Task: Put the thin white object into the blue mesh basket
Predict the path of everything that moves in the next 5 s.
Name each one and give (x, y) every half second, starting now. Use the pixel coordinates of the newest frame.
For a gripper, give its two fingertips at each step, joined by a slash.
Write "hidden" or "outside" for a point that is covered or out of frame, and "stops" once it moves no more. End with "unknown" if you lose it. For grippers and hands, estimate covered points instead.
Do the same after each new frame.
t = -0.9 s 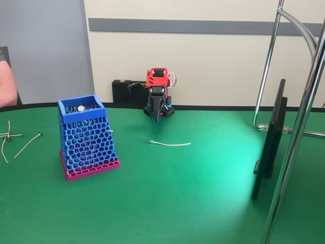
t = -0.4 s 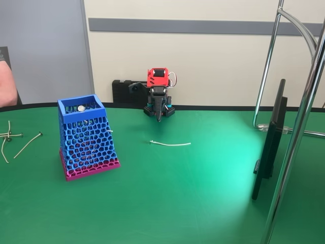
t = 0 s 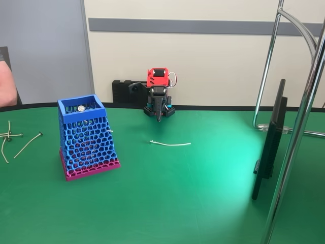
white candle wick with metal tab: (170, 144) (170, 144) (170, 144) (170, 144) (170, 144) (170, 144) (170, 144) (170, 144) (169, 142) (161, 135) (140, 108)
gripper: (158, 122)/(158, 122) (157, 122)/(157, 122) (155, 121)/(155, 121) (156, 124)/(156, 124) (156, 128)/(156, 128) (156, 135)/(156, 135) (154, 139)/(153, 142) (154, 142)/(153, 145) (152, 142)/(152, 142) (145, 134)/(145, 134) (117, 101)/(117, 101)

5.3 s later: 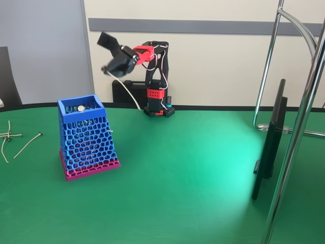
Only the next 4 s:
white candle wick with metal tab: (124, 87) (94, 71) (82, 85) (85, 108) (83, 128) stops
gripper: (103, 69)/(103, 69) (83, 43)/(83, 42) (76, 66)/(77, 65) (90, 91)/(93, 90) (115, 82)/(124, 77) (147, 83)/(152, 76) (152, 106)/(152, 106) (153, 117)/(153, 117) (154, 122)/(154, 122)

